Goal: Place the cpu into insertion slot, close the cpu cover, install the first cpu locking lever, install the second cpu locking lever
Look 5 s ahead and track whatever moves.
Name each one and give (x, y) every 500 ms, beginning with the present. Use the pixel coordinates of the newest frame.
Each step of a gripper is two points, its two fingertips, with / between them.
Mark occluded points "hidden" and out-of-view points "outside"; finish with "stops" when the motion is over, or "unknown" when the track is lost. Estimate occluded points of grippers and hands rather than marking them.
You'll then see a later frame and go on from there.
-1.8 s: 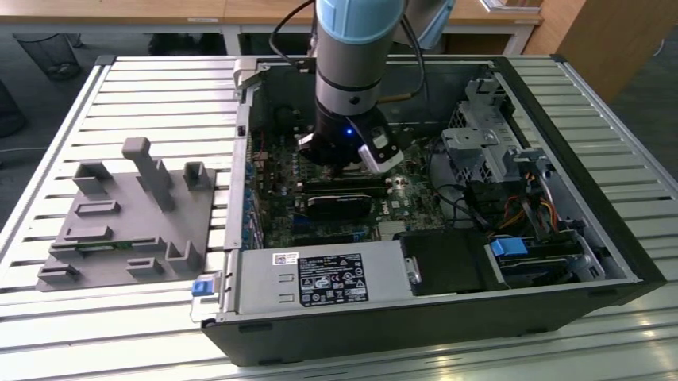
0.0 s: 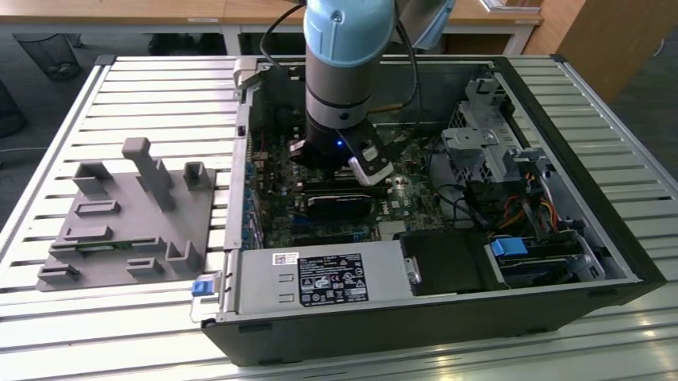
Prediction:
gripper: (331, 183)/(330, 183) (330, 184)/(330, 184) (329, 184)/(329, 184) (328, 184)/(328, 184) (327, 183)/(327, 183) (326, 183)/(326, 183) (326, 183)/(326, 183) (326, 179)/(326, 179) (326, 174)/(326, 174) stops

